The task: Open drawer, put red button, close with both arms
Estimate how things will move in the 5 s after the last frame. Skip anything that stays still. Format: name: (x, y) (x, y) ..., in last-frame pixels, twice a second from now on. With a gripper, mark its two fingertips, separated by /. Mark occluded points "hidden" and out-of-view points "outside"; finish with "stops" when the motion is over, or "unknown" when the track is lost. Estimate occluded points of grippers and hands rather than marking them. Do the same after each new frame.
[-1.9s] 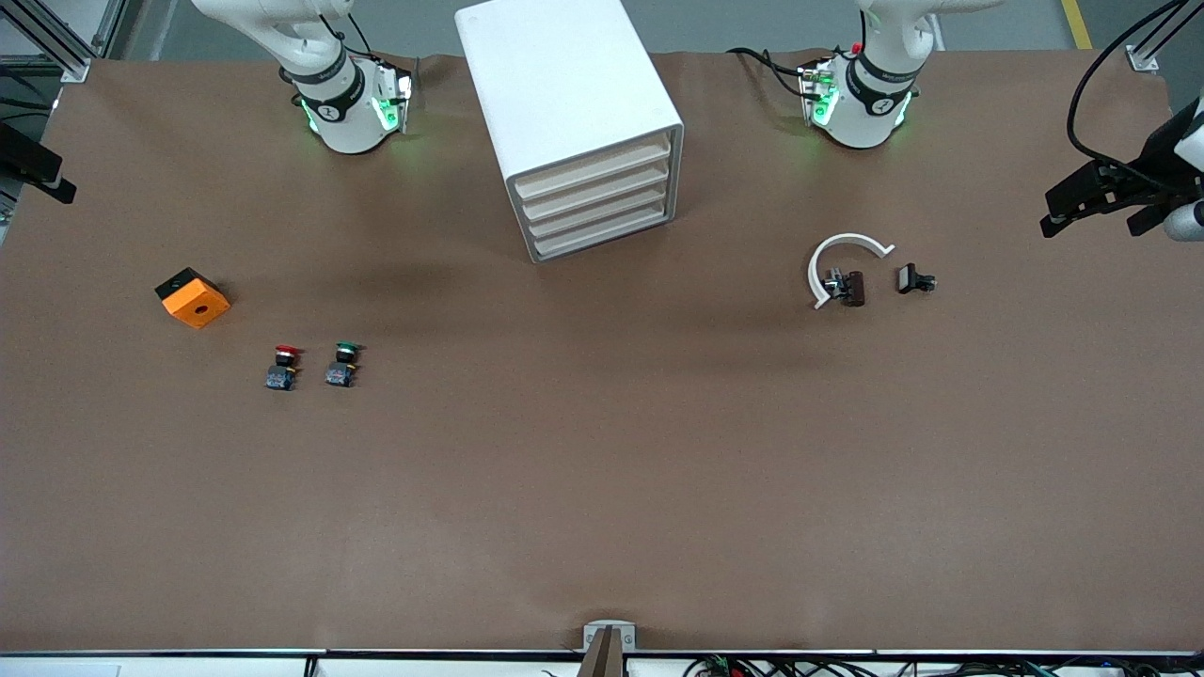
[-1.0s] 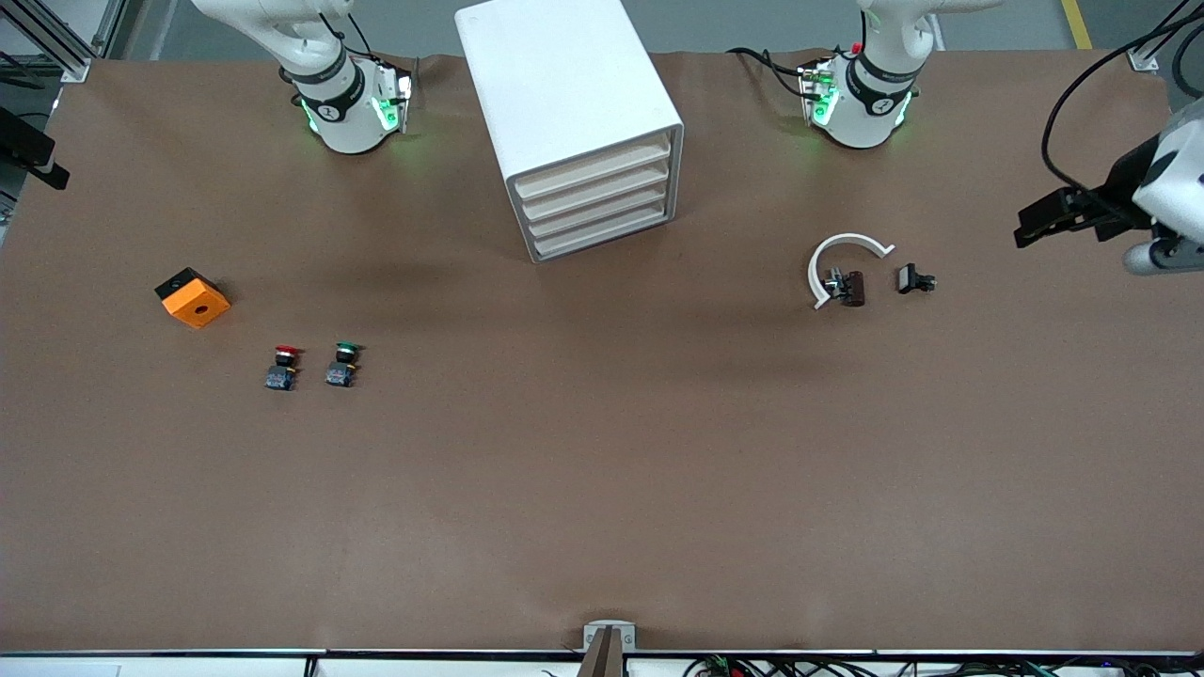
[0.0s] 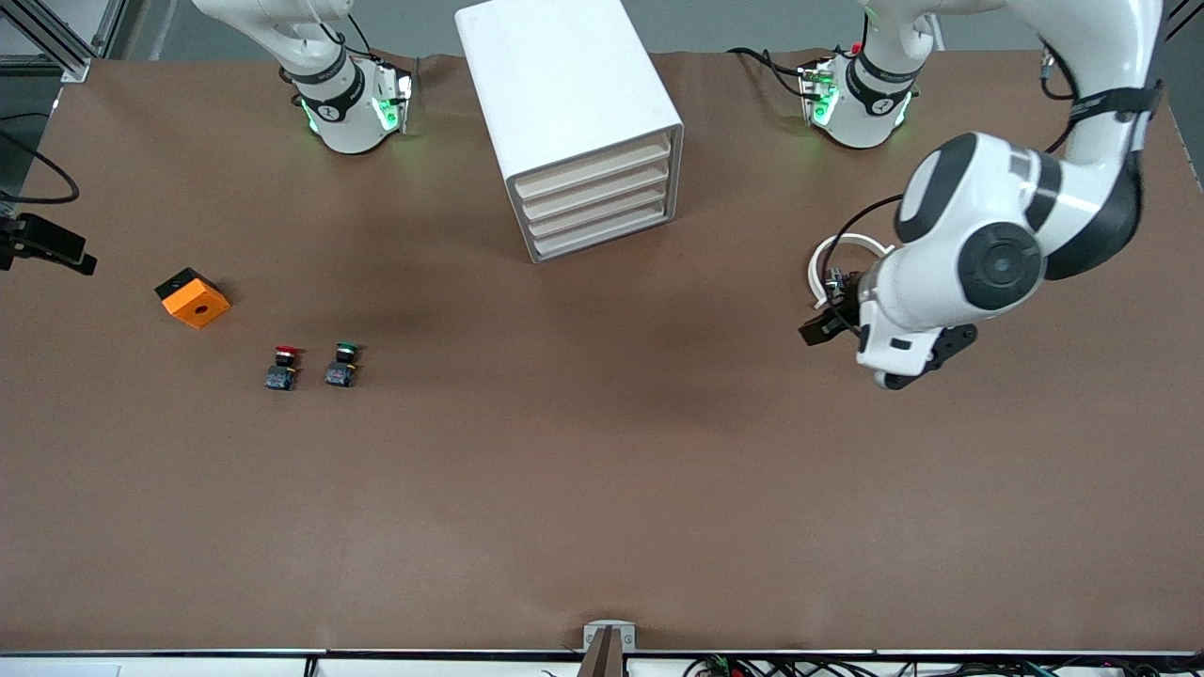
robot's left gripper: (808, 327)/(858, 294) (743, 334)/(778, 288) (715, 332)/(739, 283) (707, 287)/(725, 241) (718, 254)/(736, 211) (730, 234)/(745, 191) (712, 208)/(729, 167) (711, 204)/(726, 163) (697, 214)/(709, 172) (678, 217)/(698, 176) (673, 230)/(686, 192)
robot's right gripper: (14, 263)/(91, 268) (42, 305)/(113, 312) (101, 336)/(161, 343) (170, 353)/(220, 361) (198, 359)/(246, 368) (225, 373)/(272, 383) (247, 375)/(292, 385) (250, 369)/(295, 380) (254, 366)/(298, 376) (269, 368)/(287, 373) (269, 369)/(287, 374)

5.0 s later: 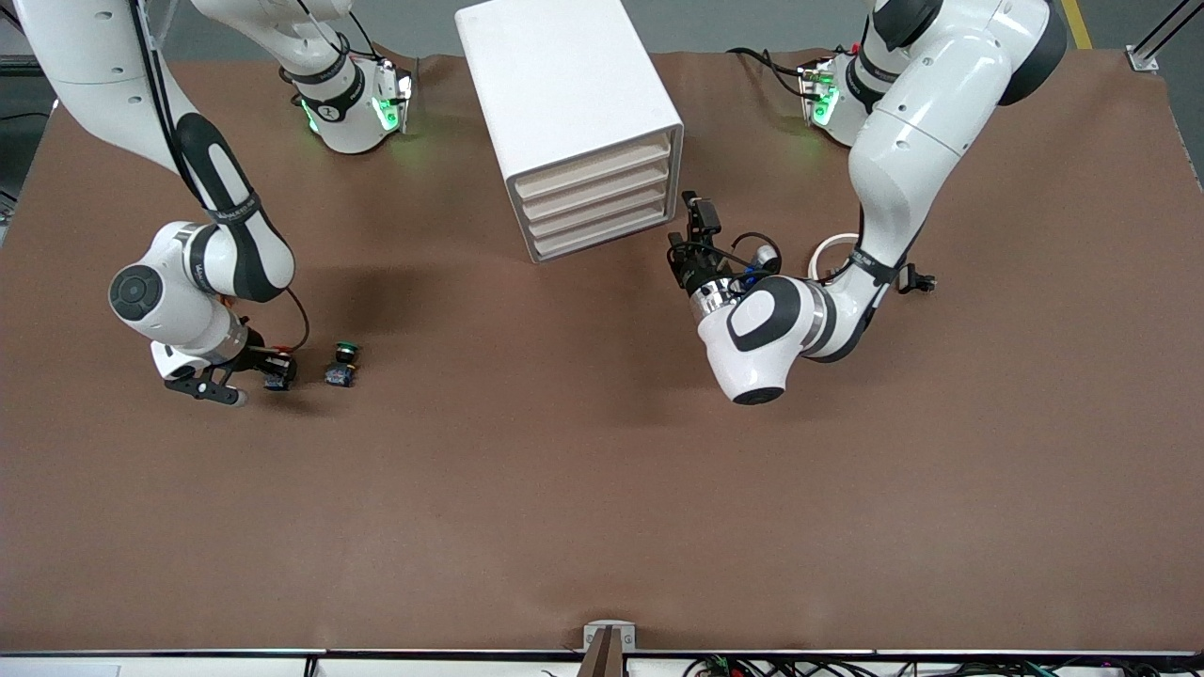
red push button: (277, 370) (275, 370) (273, 372) (271, 374) (280, 371) (290, 368) (311, 368) (319, 369) (330, 369) (344, 369) (363, 364)
white cabinet drawer: (579, 143) (579, 143) (579, 143) (579, 143) (579, 143) (579, 143) (579, 143) (579, 143) (583, 151) (587, 163) (593, 177)
robot's left gripper: (673, 230)/(686, 192) (660, 217)/(673, 184) (659, 225)/(667, 194) (653, 227)/(659, 198) (643, 215)/(647, 192) (640, 205)/(640, 182) (643, 191)/(642, 173) (638, 179)/(636, 166) (635, 171)/(635, 168) (639, 179)/(639, 176) (651, 205)/(650, 202)
robot's right gripper: (269, 369)/(287, 374) (266, 369)/(285, 374) (264, 371)/(283, 376) (262, 374)/(281, 379) (257, 371)/(276, 377) (274, 367)/(293, 375) (306, 366)/(325, 376) (307, 366)/(325, 377) (316, 364)/(334, 376) (326, 364)/(344, 376) (352, 360)/(369, 374)

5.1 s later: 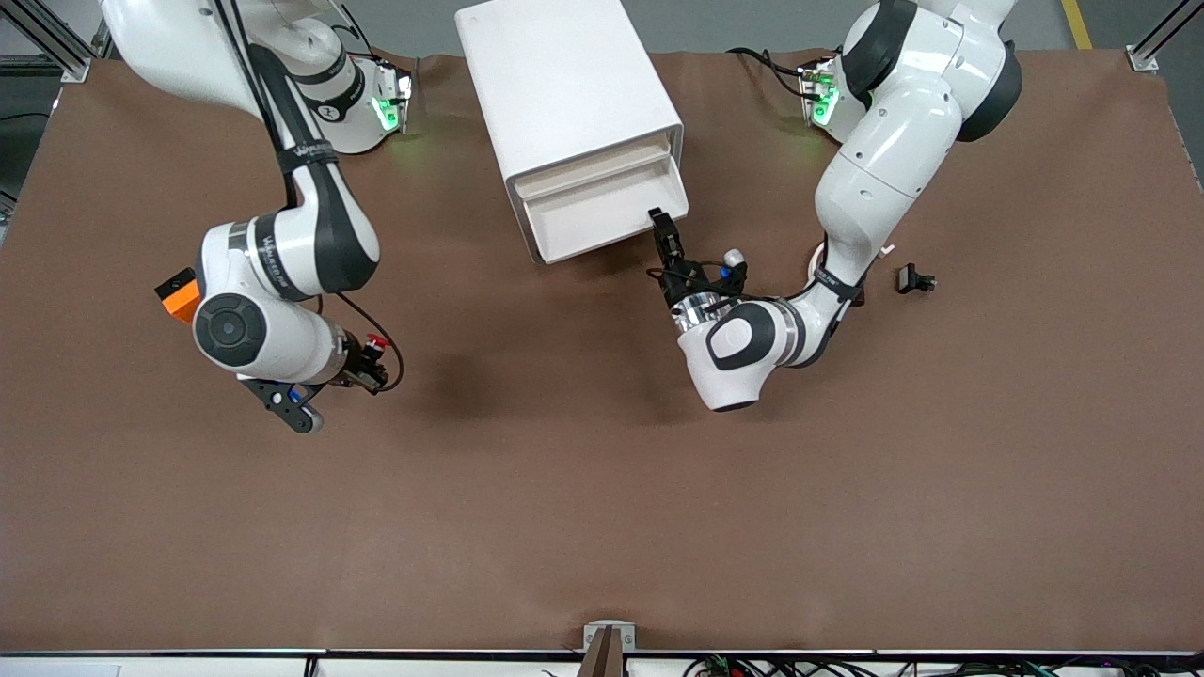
red push button: (371, 359) (419, 334) (491, 298) (550, 265) (596, 244) (623, 229) (635, 224) stops
white cabinet drawer: (595, 181) (603, 204) (607, 213) stops
robot's left gripper: (652, 209)/(651, 206) (664, 229)/(663, 226) (669, 240)/(669, 236) (674, 259)/(672, 235) (674, 265)/(673, 237) (678, 263)/(685, 222) (697, 299)/(713, 250) (723, 322)/(755, 279) (756, 350)/(799, 319) (781, 376)/(831, 356) (758, 366)/(811, 348)
robot's right gripper: (359, 356)/(376, 371) (408, 326)/(425, 344) (481, 288)/(494, 309) (532, 255)/(542, 277) (582, 236)/(589, 258) (613, 221)/(619, 243) (629, 213)/(632, 234) (639, 217)/(641, 238) (640, 210)/(645, 246) (596, 203)/(618, 255) (450, 222)/(496, 271)

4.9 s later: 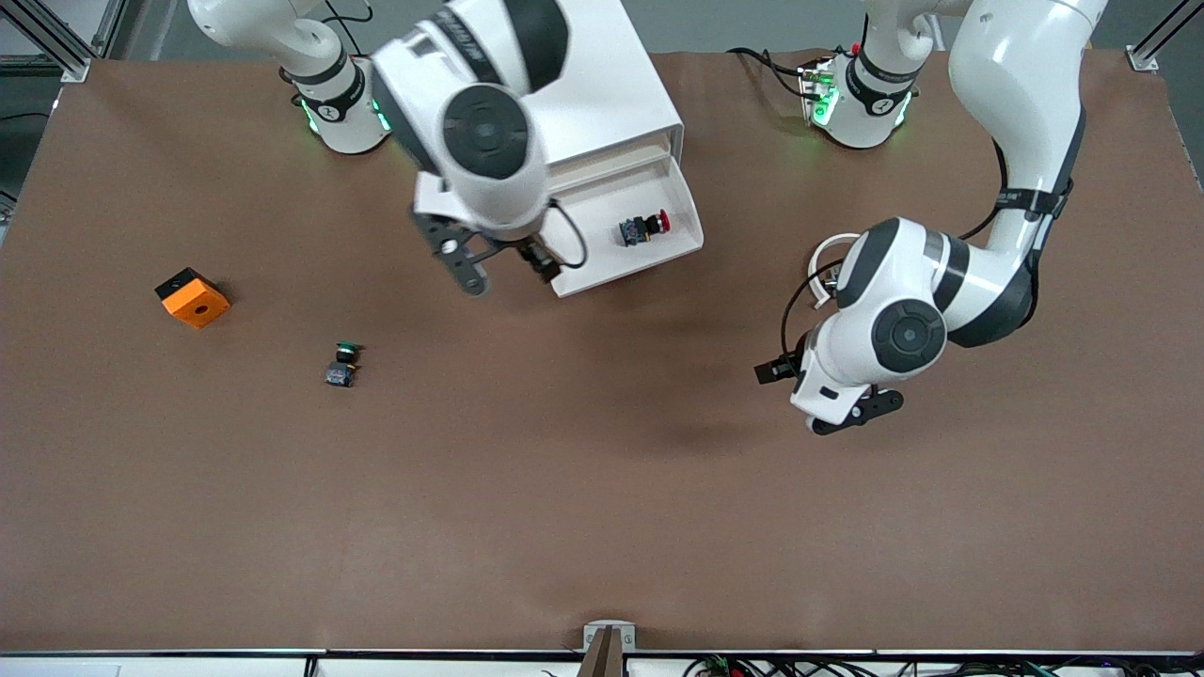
white cabinet drawer: (608, 214) (608, 214) (608, 214) (608, 214) (604, 208) (597, 196) (589, 173) (583, 153) (580, 145) stops
robot's left gripper: (768, 370)/(820, 351) (715, 346)/(769, 326) (646, 320)/(699, 303) (619, 301)/(671, 288) (599, 287)/(649, 274) (586, 275)/(635, 260) (571, 255)/(619, 240) (559, 237)/(606, 222) (548, 220)/(594, 204) (547, 220)/(594, 204) (564, 258)/(610, 239)
robot's right gripper: (500, 213)/(539, 264) (335, 251)/(396, 288) (213, 294)/(285, 305) (138, 311)/(212, 309) (109, 318)/(184, 317) (118, 326)/(191, 324) (119, 334)/(192, 331) (67, 307)/(145, 305) (30, 254)/(111, 254) (11, 217)/(95, 213) (24, 221)/(107, 217)

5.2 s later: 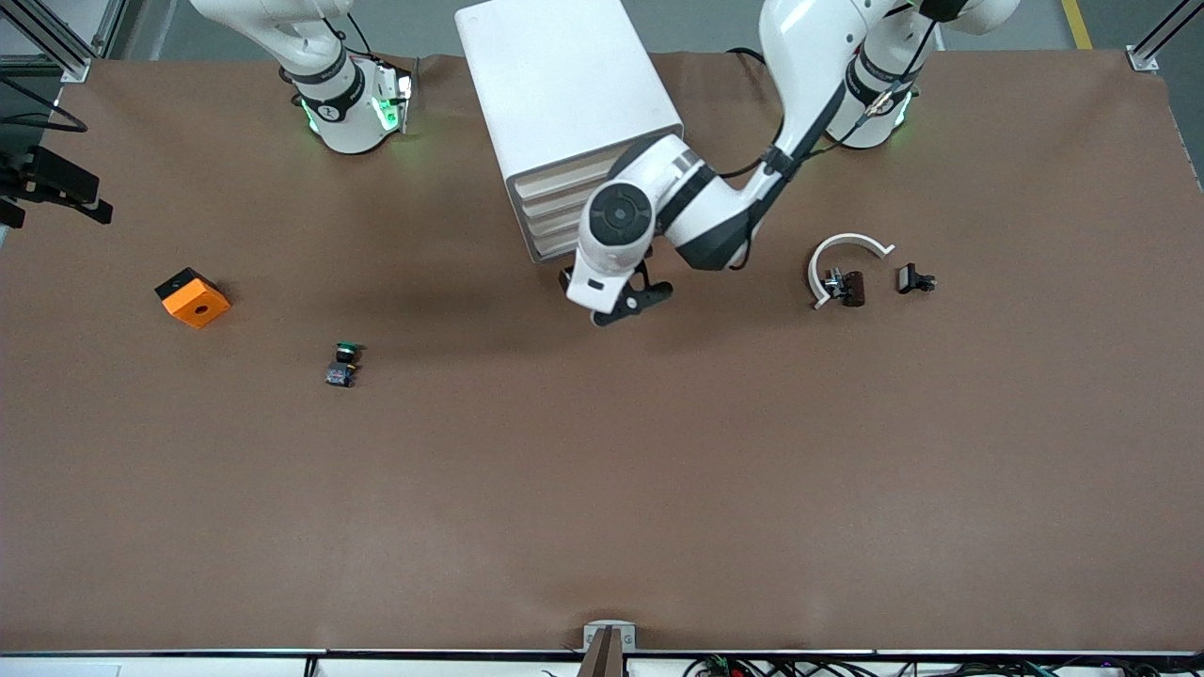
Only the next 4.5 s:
robot's left gripper: (578, 281)/(625, 260) (656, 349)/(703, 326) (776, 378)/(829, 364) (931, 357)/(993, 353) (1038, 293)/(1113, 290) (1038, 279)/(1118, 278) (1051, 278)/(1134, 277) (1044, 265)/(1125, 265) (1054, 256)/(1138, 256) (1048, 254)/(1131, 254)
robot's right gripper: (27, 220)/(109, 216) (25, 213)/(106, 210) (27, 204)/(107, 202) (35, 195)/(114, 193) (29, 192)/(109, 190) stops

